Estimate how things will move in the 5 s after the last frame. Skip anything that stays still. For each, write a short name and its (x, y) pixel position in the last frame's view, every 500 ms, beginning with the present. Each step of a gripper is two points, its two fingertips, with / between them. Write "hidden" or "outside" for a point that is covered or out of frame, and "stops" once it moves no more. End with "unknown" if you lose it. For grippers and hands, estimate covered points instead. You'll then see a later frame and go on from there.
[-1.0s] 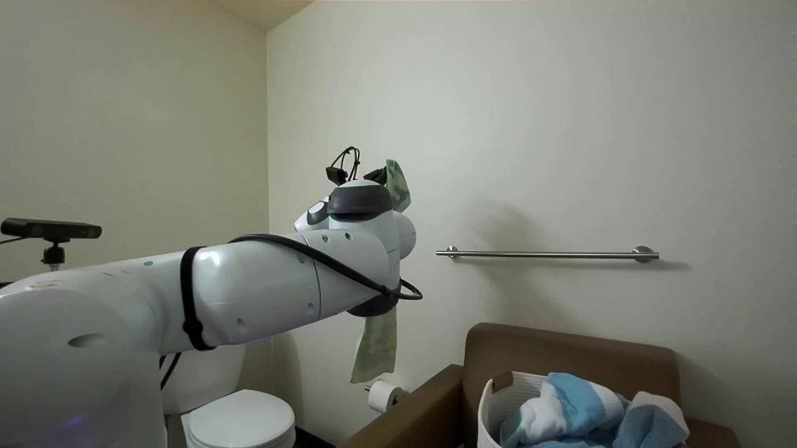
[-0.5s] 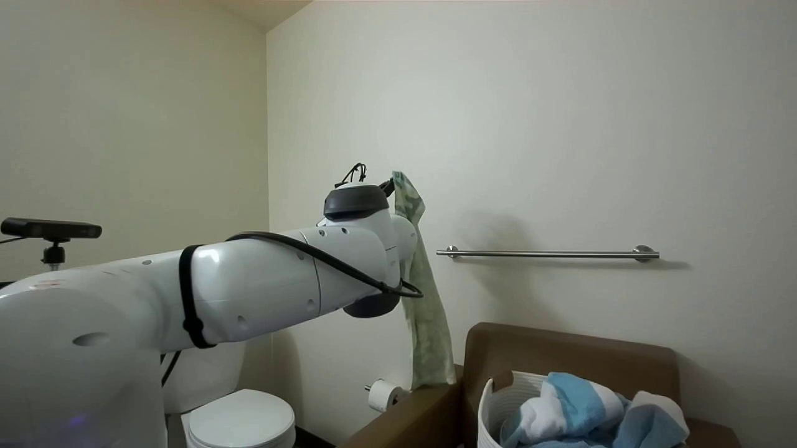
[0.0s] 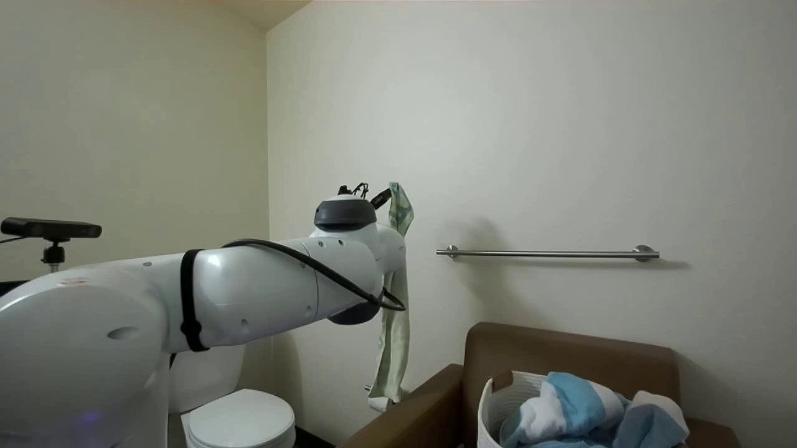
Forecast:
green patterned towel: (395, 291) (395, 305) (406, 284) (443, 270) (462, 274) (453, 298) (481, 269) (505, 257) (513, 275) (521, 273) (543, 276)
gripper: (397, 188)/(398, 187) (393, 216)/(393, 214) (415, 183)/(415, 181) (446, 161)/(446, 159) (471, 164)/(470, 162) (464, 160)/(463, 159) (494, 134)/(492, 133) (525, 110)/(522, 109) (521, 121)/(517, 120) (539, 120)/(536, 119) (551, 99)/(549, 97)

